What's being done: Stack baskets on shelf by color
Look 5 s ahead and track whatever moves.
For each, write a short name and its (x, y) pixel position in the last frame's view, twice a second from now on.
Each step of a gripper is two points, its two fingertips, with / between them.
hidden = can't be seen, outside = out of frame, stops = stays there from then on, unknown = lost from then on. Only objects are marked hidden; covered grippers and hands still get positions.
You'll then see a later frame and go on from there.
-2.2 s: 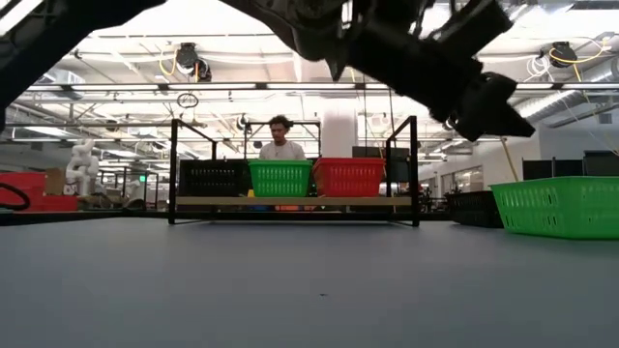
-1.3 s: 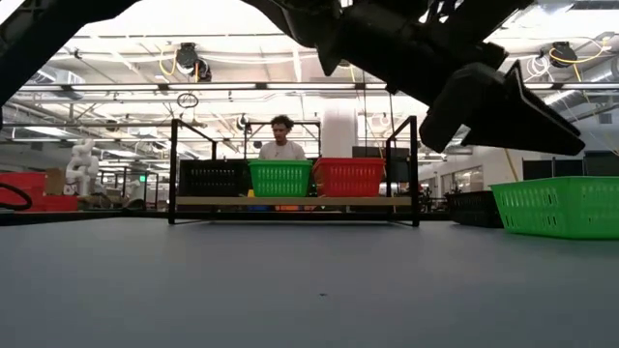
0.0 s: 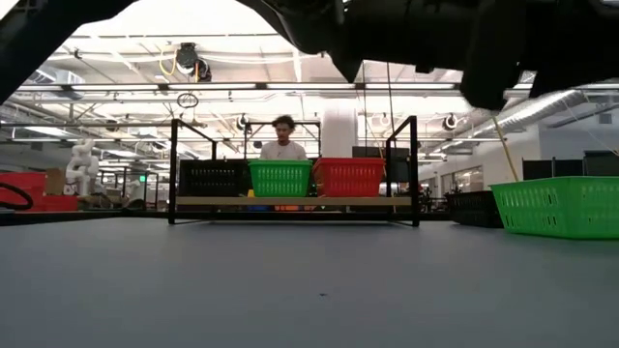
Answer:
red plastic basket: hidden hidden hidden hidden hidden hidden hidden hidden (550, 177) (431, 206) (413, 207)
black robot gripper: outside outside outside outside outside outside outside outside (492, 129)/(495, 126) (353, 168)/(357, 166) (360, 164)/(364, 162)

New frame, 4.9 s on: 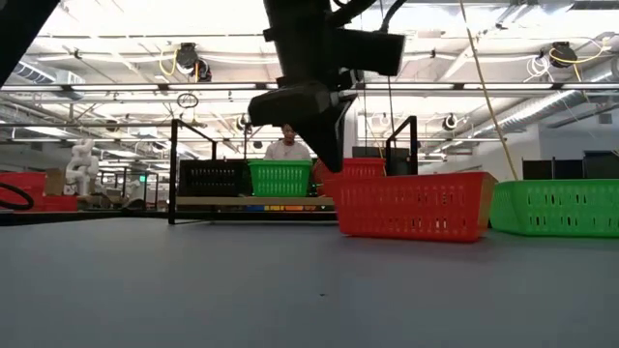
red plastic basket: (413, 207) (413, 207) (413, 207) (411, 207) (426, 208) (486, 196) (483, 200) (479, 204) stops
black robot gripper: (336, 172)/(339, 170) (458, 132)/(462, 129) (453, 184)/(464, 177) (440, 190)/(453, 188) (432, 195)/(440, 191) (461, 169)/(465, 165) (469, 156)/(473, 152) (477, 144)/(480, 139) (485, 133)/(488, 129) (507, 139)/(511, 134) (531, 144)/(535, 139)

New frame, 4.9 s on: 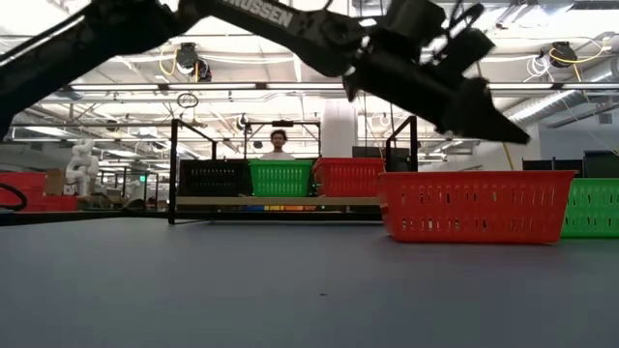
red plastic basket: (476, 207) (476, 207) (476, 207) (467, 207) (420, 205) (413, 205) (416, 180) (412, 190) (408, 196) (404, 201) (404, 205)
black robot gripper: (525, 143)/(529, 138) (547, 144)/(551, 140) (546, 132)/(551, 128) (567, 142)/(569, 137) (573, 169)/(577, 158) (535, 155)/(540, 136) (516, 204)/(527, 180) (528, 195)/(532, 182) (535, 197)/(537, 183) (543, 198)/(542, 184) (554, 192)/(552, 180)

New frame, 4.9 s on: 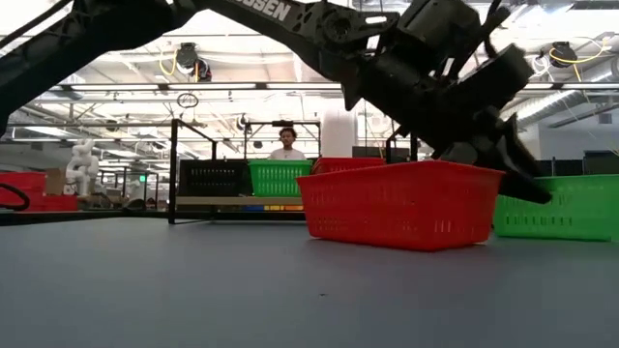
red plastic basket: (400, 205) (419, 204) stops
green plastic basket: (563, 207) (571, 172) (510, 86) (474, 82) (384, 98) (301, 95) (286, 133) (282, 151) (281, 162) (280, 174) (280, 174)
black robot gripper: (548, 199)/(546, 186) (575, 164)/(574, 159) (501, 82)/(505, 78) (468, 76)/(472, 71) (374, 90)/(379, 85) (298, 88)/(301, 84) (283, 128)/(286, 124) (279, 138)/(284, 134) (278, 141)/(284, 137) (277, 143)/(284, 139) (309, 139)/(319, 130)

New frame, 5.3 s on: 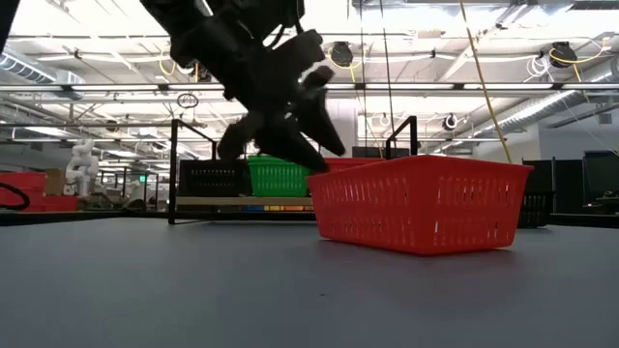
red plastic basket: (420, 204) (488, 203) (488, 203) (488, 203) (490, 197) (489, 197) (483, 203) (464, 199) (426, 165) (389, 95) (363, 68)
black robot gripper: (325, 169)/(342, 153) (387, 172)/(397, 166) (470, 105)/(465, 104) (563, 107)/(544, 110) (617, 135)/(585, 137) (617, 142)/(577, 150) (617, 129)/(563, 136) (573, 176)/(522, 167) (479, 201)/(459, 181) (415, 113)/(408, 101) (371, 76)/(372, 70)

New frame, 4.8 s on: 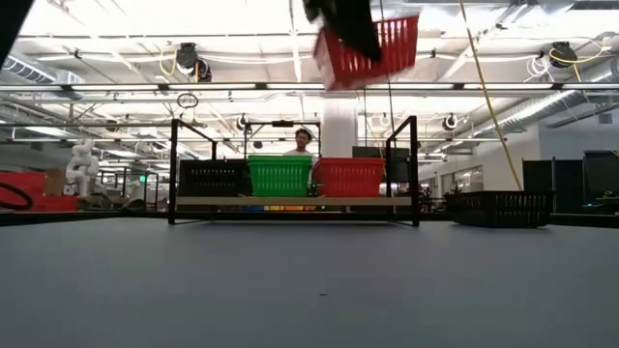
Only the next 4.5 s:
red plastic basket: (368, 52) (355, 93) (348, 127) (348, 143) (348, 156) (349, 173) stops
black robot gripper: (376, 60)/(378, 53) (363, 100)/(364, 95) (355, 135)/(355, 130) (355, 150)/(355, 145) (357, 148)/(358, 144) (387, 127)/(389, 123) (479, 125)/(481, 121) (544, 134)/(545, 129) (539, 154)/(540, 149) (512, 192)/(516, 186)

